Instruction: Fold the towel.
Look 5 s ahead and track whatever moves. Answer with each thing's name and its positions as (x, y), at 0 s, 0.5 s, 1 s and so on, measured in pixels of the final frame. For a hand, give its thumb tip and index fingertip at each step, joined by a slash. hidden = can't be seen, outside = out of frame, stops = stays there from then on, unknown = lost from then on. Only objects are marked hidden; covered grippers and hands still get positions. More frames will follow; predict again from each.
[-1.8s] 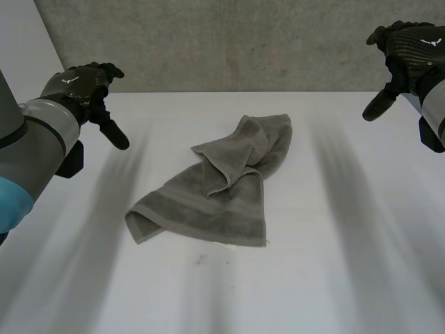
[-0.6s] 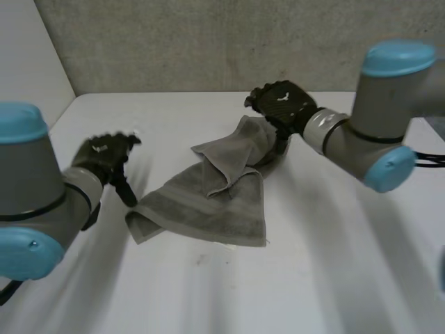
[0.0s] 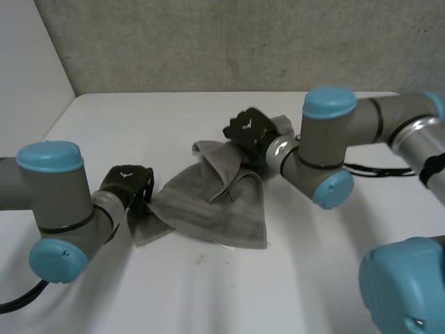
gray towel: (219, 189) (219, 186) (222, 250) (220, 255) (233, 249) (246, 243) (249, 242) (249, 242) (249, 242) (257, 234) (269, 236)
left hand: (142, 210)/(149, 200) (99, 136)/(107, 125) (137, 174)/(147, 131) (109, 238)/(130, 169) (116, 273)/(143, 198) (165, 260)/(182, 191) (193, 276)/(208, 214) (199, 292)/(211, 242) (184, 280)/(194, 249) (152, 224)/(162, 206) (130, 184)/(142, 170)
right hand: (243, 154)/(227, 135) (327, 127)/(303, 104) (309, 224)/(277, 174) (269, 230)/(250, 209) (259, 192)/(241, 175) (290, 175)/(276, 153) (299, 181)/(286, 160) (301, 190)/(287, 169) (302, 191)/(288, 170) (314, 167)/(299, 145) (315, 161)/(297, 139)

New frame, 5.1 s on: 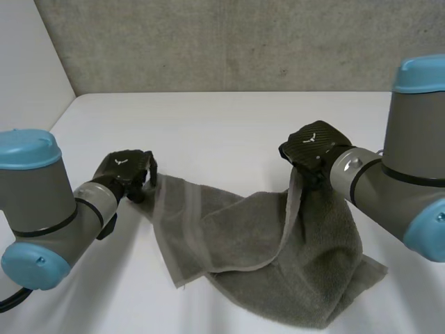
gray towel: (268, 245) (268, 246) (261, 227) (237, 159) (213, 90) (226, 143) (218, 164) (213, 167) (210, 177) (212, 201) (212, 202)
left hand: (140, 198)/(153, 184) (206, 262)/(227, 197) (211, 263)/(227, 217) (171, 181)/(184, 149) (132, 99)/(141, 81) (124, 166)/(131, 152) (110, 191)/(119, 173) (99, 194)/(109, 173) (86, 193)/(95, 173) (89, 202)/(99, 183) (91, 207)/(100, 189)
right hand: (303, 177)/(286, 158) (312, 184)/(298, 164) (310, 186)/(297, 164) (302, 143)/(288, 121) (293, 100)/(279, 77) (269, 187)/(253, 168) (275, 189)/(238, 144) (263, 203)/(228, 178) (264, 210)/(240, 186) (291, 256)/(253, 209) (265, 217)/(234, 186)

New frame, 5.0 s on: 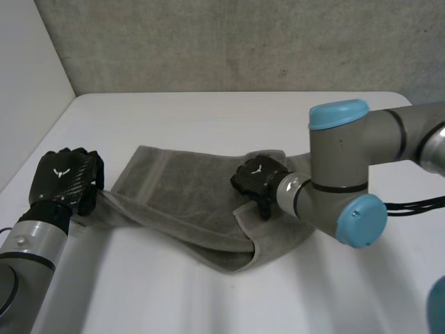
gray towel: (212, 202) (212, 202) (212, 202) (219, 199) (231, 196) (250, 168) (252, 115) (247, 131) (240, 167) (237, 192) (245, 176)
left hand: (91, 207)/(100, 189) (91, 207)/(100, 188) (91, 207)/(100, 188) (89, 206)/(98, 187) (86, 206)/(94, 186) (57, 159)/(68, 140) (93, 63)/(102, 51) (100, 97)/(109, 85) (94, 165)/(105, 151) (98, 208)/(109, 194) (141, 149)/(147, 139)
right hand: (266, 217)/(234, 185) (260, 220)/(232, 193) (254, 223)/(230, 201) (300, 211)/(279, 190) (382, 189)/(362, 164) (431, 138)/(417, 115) (399, 65)/(385, 36) (391, 98)/(372, 69) (392, 158)/(369, 131) (386, 196)/(363, 173) (351, 148)/(340, 131)

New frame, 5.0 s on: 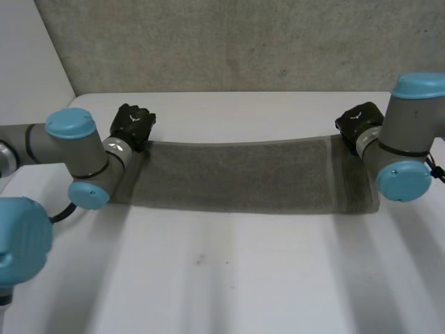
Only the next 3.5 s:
gray towel: (245, 176) (242, 178) (239, 180) (237, 182) (235, 185) stops
left hand: (141, 149)/(147, 139) (135, 163)/(143, 122) (130, 176)/(140, 110) (132, 184)/(140, 117) (133, 192)/(141, 123) (137, 197)/(146, 128) (141, 200)/(150, 131) (143, 201)/(152, 131)
right hand: (351, 148)/(340, 131) (363, 177)/(345, 140) (358, 197)/(336, 147) (284, 183)/(265, 147) (211, 168)/(194, 147) (248, 199)/(226, 166) (295, 220)/(274, 184) (309, 213)/(295, 191)

